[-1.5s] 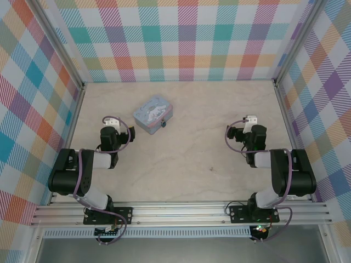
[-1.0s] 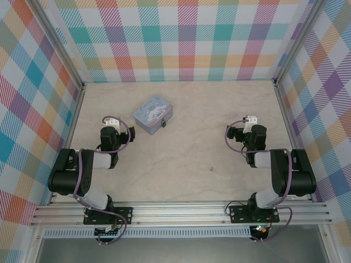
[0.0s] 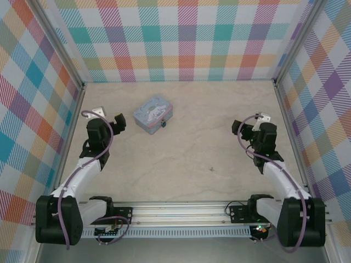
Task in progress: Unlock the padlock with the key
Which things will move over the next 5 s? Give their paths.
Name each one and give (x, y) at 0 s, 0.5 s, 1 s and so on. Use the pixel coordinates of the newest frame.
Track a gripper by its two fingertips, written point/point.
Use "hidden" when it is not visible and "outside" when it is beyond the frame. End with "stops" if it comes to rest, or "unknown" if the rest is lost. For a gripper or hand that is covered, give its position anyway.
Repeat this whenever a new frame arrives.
blue and pink tin box: (153, 115) (153, 115) (153, 115) (154, 115) (158, 120) (162, 124) (168, 134) (172, 141) stops
small teal padlock: (163, 124) (163, 124) (163, 124) (164, 125) (167, 129) (169, 134) (173, 145) (174, 156) stops
robot's left gripper: (99, 121)/(118, 115) (111, 129)/(127, 121) (132, 118)/(149, 114) (144, 104)/(161, 100) (147, 96)/(164, 94) (156, 101)/(170, 102) (173, 116)/(183, 121) (181, 124)/(189, 130) (170, 109)/(182, 117) (155, 125)/(169, 128) (155, 121)/(169, 124)
robot's right gripper: (237, 121)/(255, 125) (235, 131)/(250, 139) (227, 140)/(241, 149) (222, 144)/(237, 153) (221, 143)/(236, 151) (222, 142)/(237, 150) (219, 149)/(233, 155) (212, 163)/(222, 165) (209, 165)/(215, 166) (209, 167)/(215, 167) (210, 168)/(214, 169)

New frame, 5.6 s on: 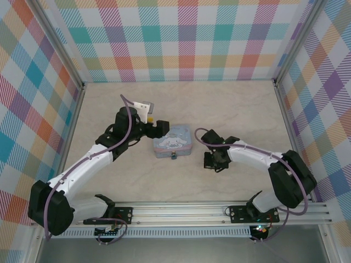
small metal key: hidden (201, 134) (197, 129) (196, 128) (195, 130) hidden hidden hidden hidden hidden (188, 138)
robot's left gripper: (153, 119)/(168, 123) (166, 123)/(178, 132) (184, 130)/(193, 141) (193, 127)/(199, 135) (196, 132)/(196, 132) (188, 135)/(188, 135) (184, 141)/(184, 141) (183, 143)/(183, 144) (183, 143)/(183, 143) (183, 143)/(183, 144) (168, 128)/(176, 142)
robot's right gripper: (211, 166)/(211, 166) (203, 136)/(203, 136) (199, 126)/(199, 126) (197, 125)/(197, 125) (197, 127)/(197, 127) (201, 131)/(210, 132) (197, 158)/(203, 140) (189, 148)/(191, 137) (185, 144)/(186, 138) (186, 142)/(186, 141) (191, 137)/(191, 137)

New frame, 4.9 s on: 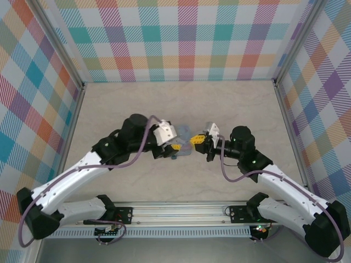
small metal key: (189, 142) (187, 124) (186, 114) (185, 114) (184, 114) (184, 116) (184, 124) (185, 132) stops
robot's left gripper: (175, 133)/(179, 145) (166, 112)/(177, 120) (177, 112)/(183, 112) (181, 113)/(184, 113) (181, 113)/(184, 113) (182, 114)/(182, 114) (182, 120)/(182, 120) (183, 131)/(184, 131) stops
robot's right gripper: (191, 141)/(191, 140) (190, 125)/(190, 124) (188, 114)/(188, 114) (186, 113)/(186, 113) (185, 114)/(185, 114) (187, 118)/(187, 118) (196, 131)/(198, 126) (191, 138)/(190, 130) (186, 138)/(185, 133) (185, 139)/(185, 136) (186, 137)/(186, 137)

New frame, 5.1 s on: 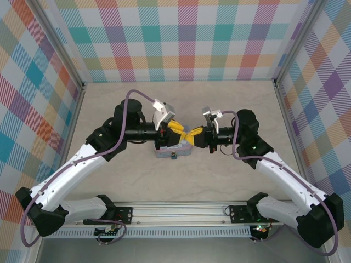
blue and pink tin box: (172, 141) (172, 141) (172, 139) (171, 137) (171, 135) (171, 133) (171, 133) stops
small teal padlock: (174, 156) (174, 156) (172, 154) (169, 152) (168, 151) hidden hidden hidden hidden hidden hidden
small metal key: (185, 134) (187, 135) (190, 135) (194, 135) (191, 134) (179, 132) (175, 128) stops
robot's left gripper: (183, 129)/(185, 134) (161, 128)/(173, 137) (156, 155)/(170, 155) (160, 155)/(173, 152) (156, 142)/(169, 139) (156, 145)/(168, 144) (158, 147)/(170, 146) (160, 146)/(171, 145) (161, 146)/(171, 145) (164, 146)/(173, 146) (169, 145)/(176, 145)
robot's right gripper: (186, 137)/(186, 137) (189, 138)/(190, 138) (195, 139)/(196, 139) (198, 139)/(198, 139) (194, 140)/(195, 140) (182, 136)/(182, 136) (175, 130)/(176, 131) stops

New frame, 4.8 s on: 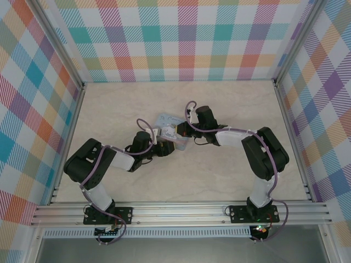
small metal key: (174, 127) (174, 127) (175, 128) (180, 134) (185, 149) (184, 155) (180, 153) (179, 151) (178, 148) stops
robot's right gripper: (176, 130)/(176, 130) (176, 130)/(176, 130) (176, 130)/(176, 130) (182, 135)/(182, 135) (187, 151)/(187, 150) (184, 158)/(184, 158) (181, 153)/(182, 153) (181, 151)/(181, 151) (180, 150)/(180, 150) (178, 148)/(179, 148) (179, 147)/(179, 147)

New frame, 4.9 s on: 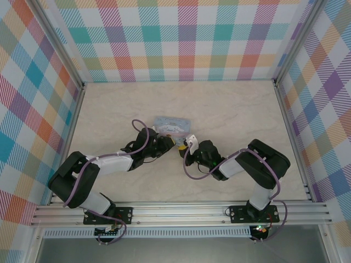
blue and pink tin box: (172, 131) (171, 131) (171, 131) (171, 131) (171, 131) (172, 131) (172, 131) (172, 131) (171, 134) (169, 138) (168, 139)
small metal key: (178, 146) (178, 146) (178, 146) (178, 146) (177, 146) (177, 146) (177, 146) (176, 147) (174, 152) (173, 158) (173, 159)
robot's left gripper: (172, 145)/(174, 143) (172, 145)/(174, 143) (172, 145)/(174, 143) (172, 145)/(174, 143) (173, 145)/(174, 144) (173, 145)/(175, 144) (172, 144)/(174, 142) (172, 149)/(177, 146) (166, 150)/(175, 144) (157, 155)/(166, 148) (161, 160)/(166, 154)
robot's right gripper: (179, 148)/(179, 148) (179, 147)/(179, 147) (179, 148)/(179, 147) (179, 148)/(179, 148) (179, 148)/(179, 148) (177, 147)/(177, 147) (176, 146)/(176, 146) (176, 149)/(176, 149) (174, 152)/(174, 152) (173, 159)/(174, 159) (173, 160)/(173, 160)

